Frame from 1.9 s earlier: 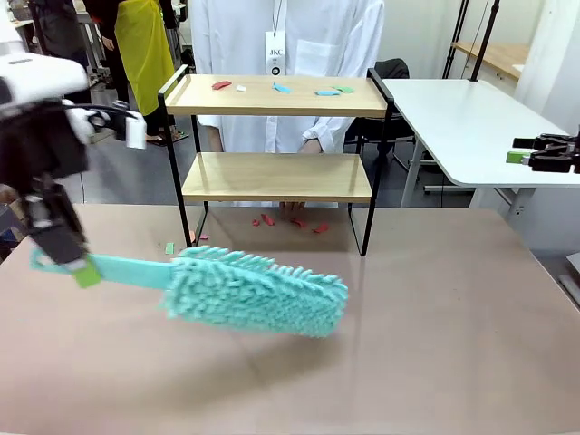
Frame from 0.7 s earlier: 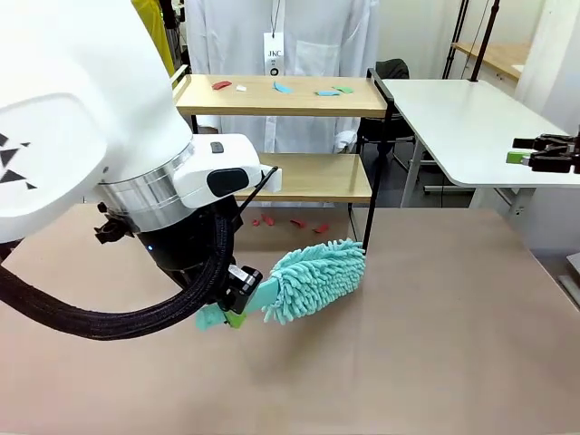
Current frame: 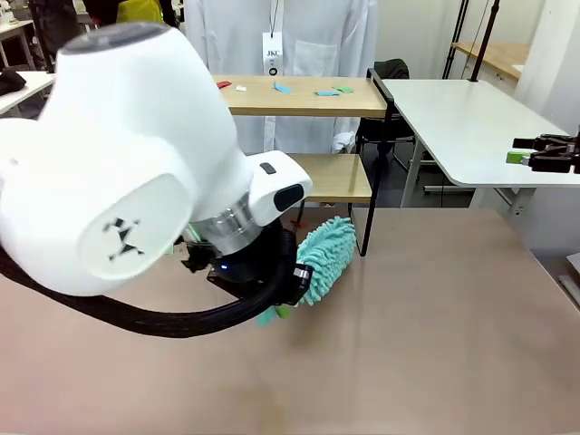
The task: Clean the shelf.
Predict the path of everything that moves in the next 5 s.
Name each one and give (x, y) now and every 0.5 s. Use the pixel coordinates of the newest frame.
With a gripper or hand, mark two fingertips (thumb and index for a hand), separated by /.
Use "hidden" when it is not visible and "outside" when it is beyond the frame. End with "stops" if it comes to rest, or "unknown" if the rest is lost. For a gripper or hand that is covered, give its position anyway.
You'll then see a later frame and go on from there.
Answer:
teal microfiber duster: (317, 266) (326, 245) (337, 229) (334, 230) (334, 233) (337, 237) (328, 238) (313, 238) (285, 238) (258, 240) (227, 242)
robot's left gripper: (285, 311)/(277, 309) (317, 292)/(309, 292) (337, 278)/(329, 279) (347, 282)/(339, 283) (347, 299)/(340, 299) (353, 302)/(346, 302) (344, 303)/(337, 303) (327, 299)/(320, 299) (292, 303)/(286, 303) (256, 307)/(250, 307) (212, 311)/(206, 311)

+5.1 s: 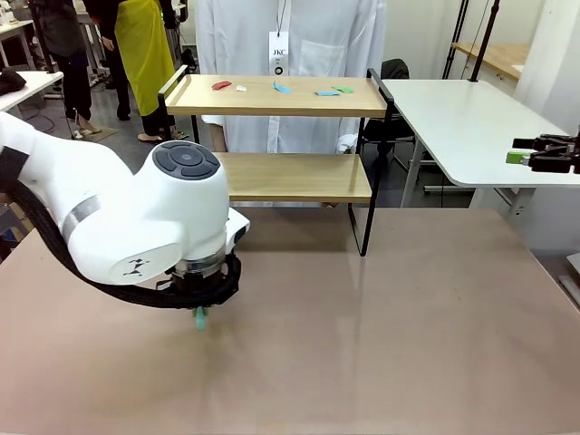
teal microfiber duster: (220, 243) (210, 238) (210, 241) (214, 237) (240, 236) (273, 236) (281, 239) (256, 243) (199, 267) (151, 259) (145, 242)
robot's left gripper: (204, 311)/(197, 312) (190, 302)/(182, 302) (189, 307)/(182, 307) (199, 302)/(192, 302) (228, 280)/(222, 279) (236, 278)/(230, 277) (216, 275)/(212, 273) (174, 278)/(171, 275) (78, 293)/(77, 287) (7, 240)/(7, 234) (7, 231)/(7, 224)

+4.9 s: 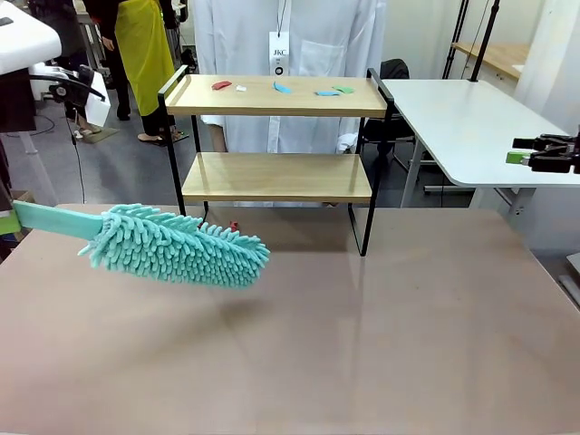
teal microfiber duster: (145, 242) (145, 243) (145, 244) (145, 246) (145, 246) (145, 246) (145, 246) (145, 246) (155, 237) (181, 202) (241, 84)
hand on the left: (230, 176)/(226, 190) (242, 132)/(237, 145) (254, 88)/(249, 99) (266, 44)/(261, 53) (266, 57)/(260, 68) (266, 67)/(260, 79) (266, 67)/(260, 79) (266, 67)/(260, 80) (266, 67)/(260, 80) (266, 67)/(260, 80) (258, 81)/(253, 93)
hand on the right: (324, 198)/(328, 208) (324, 198)/(328, 208) (324, 198)/(328, 208) (324, 198)/(328, 208) (325, 198)/(329, 208) (327, 198)/(331, 207) (333, 197)/(337, 207) (340, 197)/(343, 207) (338, 197)/(341, 207) (331, 198)/(334, 208) (327, 198)/(331, 208)
robot's left gripper: (7, 229)/(7, 222) (7, 232)/(7, 225) (6, 232)/(6, 225) (6, 232)/(6, 225) (6, 232)/(6, 225) (6, 232)/(6, 225) (6, 232)/(6, 225) (6, 232)/(6, 225) (6, 232)/(7, 225) (28, 191)/(29, 186) (77, 59)/(74, 59)

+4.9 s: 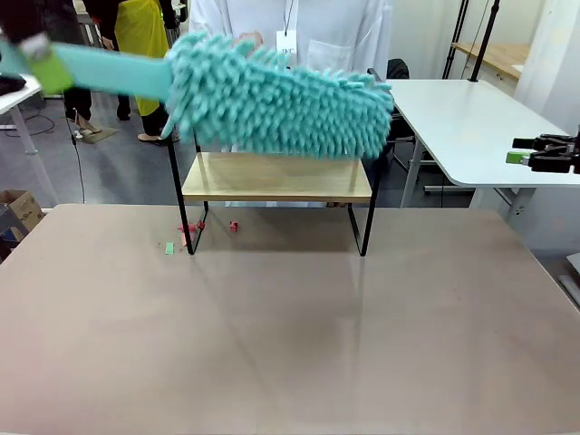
teal microfiber duster: (231, 98) (283, 28) (344, 0) (378, 0) (386, 15) (391, 41) (389, 71) (379, 89) (359, 92) (315, 91) (256, 91)
red paper strip: hidden (221, 85) (221, 85) (221, 85) (221, 85) (221, 85) (221, 85) (221, 85) (221, 85) (221, 85) (209, 86)
white paper scrap: hidden (241, 88) (241, 88) (241, 88) (241, 88) (241, 88) (241, 88) (241, 88) (241, 88) (241, 88) (218, 89)
blue paper strip: hidden (282, 88) (282, 88) (282, 88) (282, 88) (282, 88) (282, 88) (282, 88) (282, 88) (266, 88) (251, 88)
green paper strip: hidden (343, 89) (343, 89) (343, 89) (343, 89) (343, 89) (343, 89) (342, 89) (331, 88) hidden hidden
hand on the left: (262, 65)/(256, 77) (243, 142)/(238, 156) (232, 174)/(227, 189) stops
robot's left gripper: (62, 88)/(61, 87) outside outside outside (410, 30)/(396, 32) (417, 80)/(406, 81) (412, 102)/(402, 103) (412, 134)/(403, 135) (397, 132)/(388, 133) (337, 130)/(328, 131) (264, 135)/(256, 134)

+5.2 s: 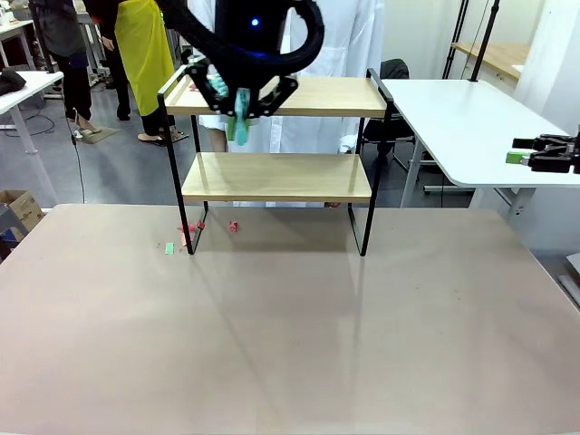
teal microfiber duster: (232, 92) (164, 74) (163, 30) (163, 38) (197, 23) (236, 38) (270, 45) (268, 152) (170, 261) (126, 274) (130, 268)
red paper strip: (197, 87) (109, 196) (155, 308) (155, 308) (155, 308) (155, 308) (155, 308) (155, 308) (155, 308) hidden hidden
white paper scrap: (195, 90) (154, 184) (172, 242) (172, 242) (172, 242) (172, 242) (172, 242) (172, 242) hidden (172, 242) hidden
blue paper strip: hidden (170, 158) (219, 266) (219, 266) (219, 266) (219, 266) (219, 266) (219, 266) hidden (219, 266) hidden
robot's left gripper: (237, 139)/(228, 138) (158, 119)/(148, 115) (159, 71)/(148, 67) (159, 84)/(148, 80) (167, 65)/(157, 63) (161, 93)/(155, 93) (162, 95)/(160, 92) (116, 162)/(118, 157) (2, 207)/(8, 202) outside outside

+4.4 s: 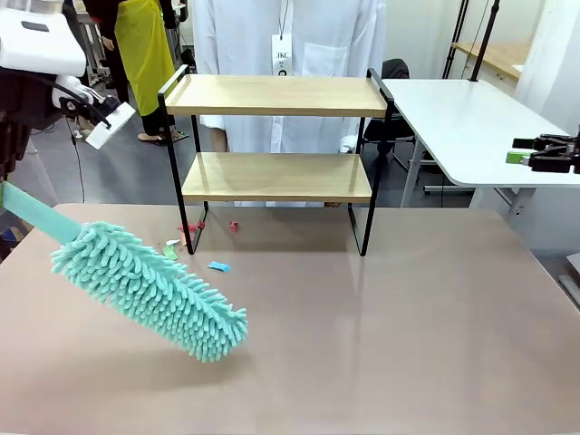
teal microfiber duster: (125, 275) (129, 269) (134, 264) (138, 259) (196, 251) (254, 243) (313, 235) stops
robot's left gripper: outside outside outside outside (106, 223)/(108, 217) (165, 239)/(166, 233) (182, 243)/(183, 237) stops
robot's right gripper: (513, 145)/(508, 157) (513, 145)/(508, 157) (513, 145)/(508, 157) (510, 137)/(507, 150) (474, 116)/(483, 129) (443, 133)/(463, 146) (441, 137)/(461, 150) (424, 169)/(439, 190) (422, 210)/(438, 236) (410, 212)/(425, 238) (378, 223)/(395, 249)

